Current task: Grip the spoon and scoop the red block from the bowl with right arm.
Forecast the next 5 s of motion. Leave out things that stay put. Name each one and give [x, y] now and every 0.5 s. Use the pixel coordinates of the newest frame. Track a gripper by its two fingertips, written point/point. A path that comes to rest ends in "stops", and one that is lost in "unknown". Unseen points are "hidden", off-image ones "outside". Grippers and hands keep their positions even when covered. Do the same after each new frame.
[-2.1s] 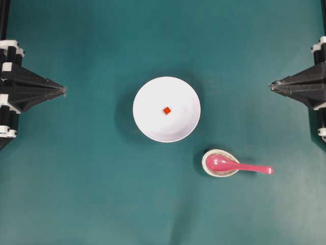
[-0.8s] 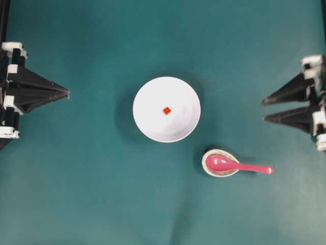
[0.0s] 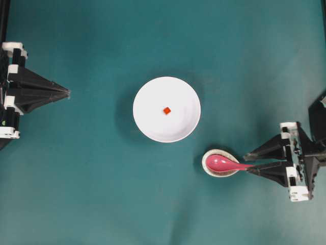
pink spoon: [235, 165] [235, 165] [234, 164] [234, 165] [234, 165] [229, 151] [222, 128] [211, 106] [183, 95] [182, 97] [189, 103]
right gripper: [244, 157]/[247, 170] [256, 161]/[256, 173] [258, 159]/[258, 172] [258, 163]/[256, 177] [257, 163]/[255, 175] [254, 151]/[252, 161] [250, 130]/[248, 141] [242, 111]/[241, 121] [217, 97]/[216, 106] [213, 96]/[212, 104] [215, 100]/[214, 107]

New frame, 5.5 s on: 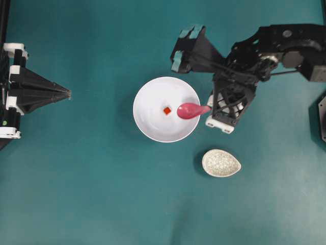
pink spoon: [196, 110] [189, 114] [187, 115] [186, 113] [174, 110] [167, 108] [166, 108] [164, 109] [169, 108] [174, 100] [180, 91]
small red block: [167, 110] [167, 110] [167, 110] [163, 110] [154, 109] [148, 108] [147, 108] [146, 107] [153, 105] [160, 97] [167, 88]
right gripper: [218, 103]/[217, 110] [208, 109]/[207, 115] [205, 109]/[204, 115] [204, 108]/[203, 115] [194, 106]/[192, 113] [187, 105]/[186, 112] [186, 106]/[184, 112] [185, 107]/[183, 113] [190, 107]/[188, 113] [201, 101]/[199, 108] [212, 94]/[210, 101]

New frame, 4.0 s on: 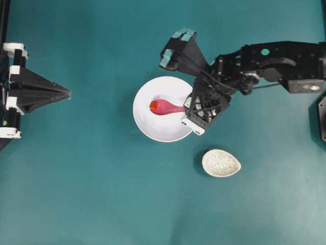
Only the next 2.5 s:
pink spoon: [169, 108] [175, 99] [181, 90] [185, 81] stops
small red block: [153, 105] [161, 96] [168, 87] [171, 77] stops
right gripper: [191, 107]/[189, 113] [202, 100]/[200, 107] [213, 93]/[211, 101] [221, 84]/[218, 93] stops

